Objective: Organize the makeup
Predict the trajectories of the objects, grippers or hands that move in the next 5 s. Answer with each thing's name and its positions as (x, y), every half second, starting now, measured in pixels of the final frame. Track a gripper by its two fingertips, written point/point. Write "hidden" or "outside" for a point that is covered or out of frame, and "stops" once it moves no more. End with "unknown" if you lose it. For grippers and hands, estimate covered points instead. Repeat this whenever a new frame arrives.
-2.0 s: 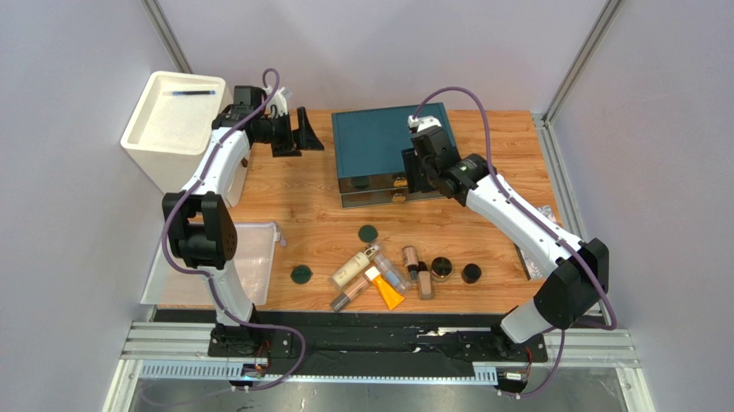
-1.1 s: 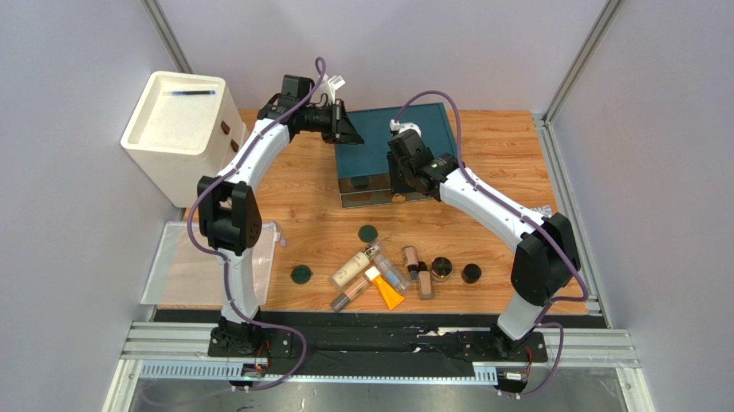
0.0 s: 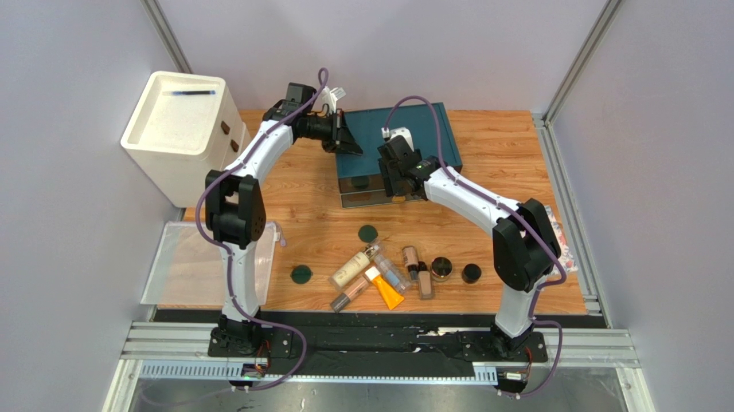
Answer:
clear drawer with gold knob: (396, 176) (399, 174) (399, 171) (405, 180) (412, 198) stops
robot's right gripper: (395, 187)/(414, 182) (399, 182)/(409, 180) (398, 178)/(409, 176) (408, 203)/(419, 201) (414, 224)/(426, 221) (403, 231)/(430, 223) (396, 247)/(420, 235) (383, 271)/(402, 254) (380, 276)/(395, 263) (382, 266)/(395, 256) (394, 264)/(412, 253)

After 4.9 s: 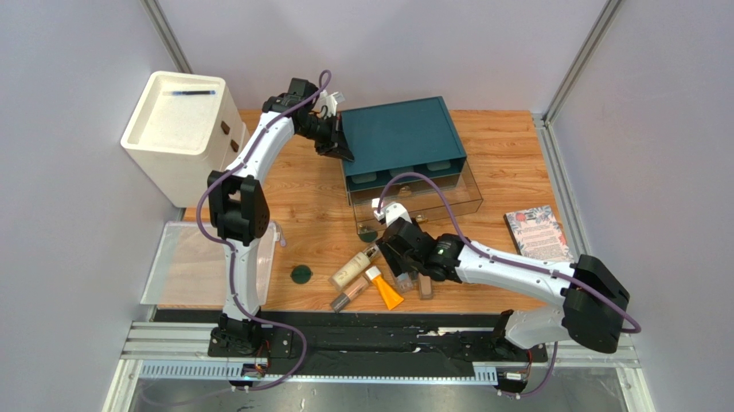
beige foundation bottle with black cap: (424, 280) (424, 280) hidden hidden hidden (368, 199) (366, 202) stops
clear plastic bottle: (398, 271) (397, 270) (392, 273) (375, 282) (375, 282) (375, 282) (375, 282) (375, 282) (376, 283) (382, 280) hidden
orange tube with white cap: (384, 288) (384, 288) (380, 291) (367, 299) stops
peach tube with grey cap: (350, 294) (350, 294) (346, 297) (336, 307) stops
robot's right gripper: (393, 263)/(410, 251) (411, 280)/(432, 273) (416, 296)/(433, 292) (425, 291)/(433, 288) (413, 220)/(422, 218) (385, 190)/(393, 187) (378, 196)/(401, 188) (373, 276)/(391, 260) (371, 291)/(386, 278) (380, 287)/(384, 284) (388, 246)/(396, 239)

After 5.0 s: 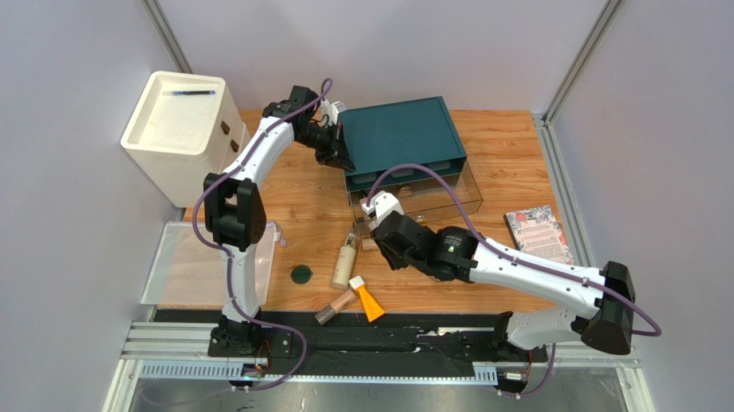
orange tube with white cap: (367, 299) (367, 299) (367, 299) (367, 299) (367, 299) (367, 299) (368, 298) (380, 235) (382, 204) hidden (378, 209)
robot's right gripper: (388, 251)/(396, 245) (398, 195)/(408, 190) (388, 199)/(405, 190) (380, 243)/(397, 229) (361, 297)/(376, 281) (356, 299)/(363, 290) (364, 293)/(364, 293) (368, 212)/(368, 212) (374, 197)/(386, 193) (360, 221)/(381, 208) (336, 282)/(348, 261)

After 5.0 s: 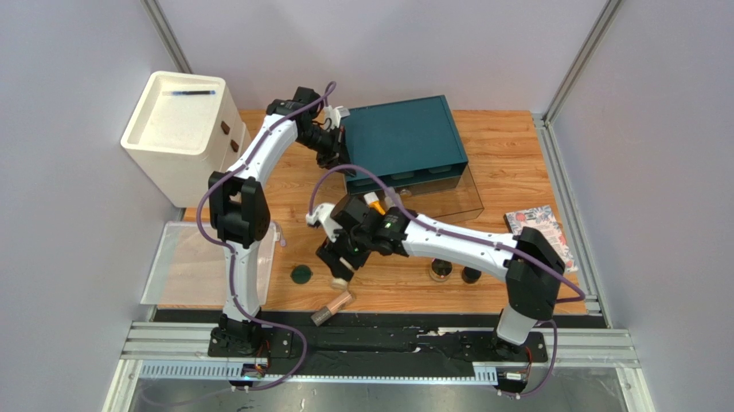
peach tube with grey cap: (331, 308) (331, 308) (331, 308) hidden hidden hidden (403, 192) (412, 196) (437, 186) (451, 177) (448, 179)
robot's right gripper: (335, 276)/(348, 255) (342, 298)/(350, 273) (337, 315)/(341, 288) (331, 319)/(334, 293) (329, 305)/(330, 299) (340, 257)/(344, 249) (383, 193)/(389, 188) (398, 194)/(408, 191) (385, 195)/(414, 182) (400, 152)/(400, 152) (417, 126)/(417, 126)

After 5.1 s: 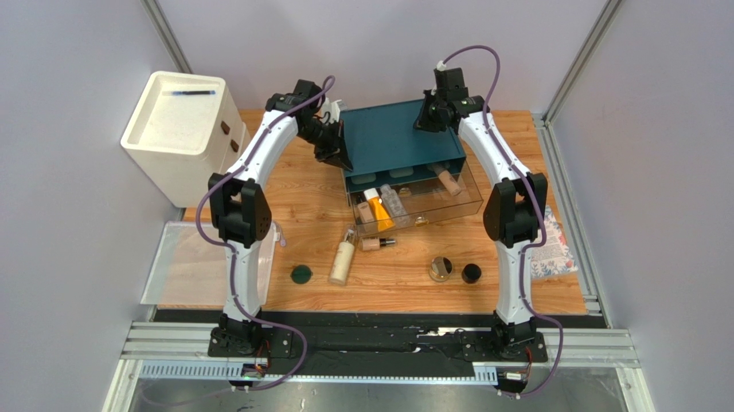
peach tube with grey cap: (446, 180) (435, 183) (420, 190) (404, 196) stops
cream pump bottle: (343, 257) (343, 257) (343, 257) (342, 257) (335, 251) (331, 226) (376, 173) (422, 170) (431, 187) (436, 196) (440, 198)
robot's left gripper: (350, 168)/(350, 168) (305, 182)/(329, 181) (316, 256)/(338, 257) (328, 259)/(350, 262) (334, 256)/(343, 257) (320, 223)/(334, 223) (377, 177)/(390, 177) (418, 174)/(429, 180) (426, 188)/(436, 194) (420, 178)/(443, 191) (376, 164)/(405, 180)

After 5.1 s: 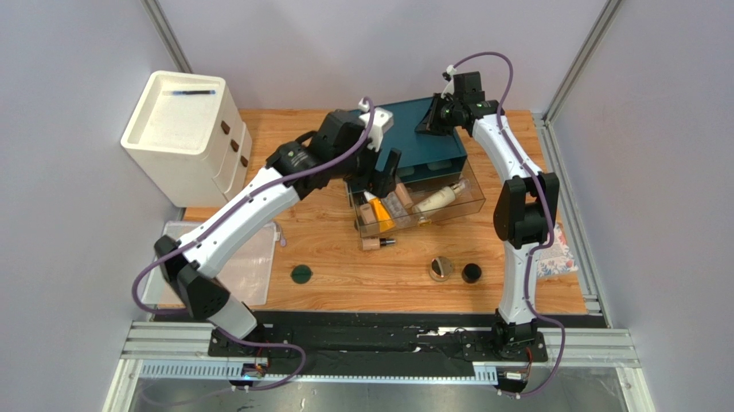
robot's left gripper: (366, 172)/(395, 187) (352, 239)/(374, 261) (367, 250)/(383, 278) (382, 237)/(398, 263) (383, 236)/(398, 263) (382, 240)/(396, 264) (377, 249)/(386, 263) (384, 265)/(384, 265) (377, 255)/(391, 282) (374, 244)/(389, 271) (371, 246)/(386, 272)

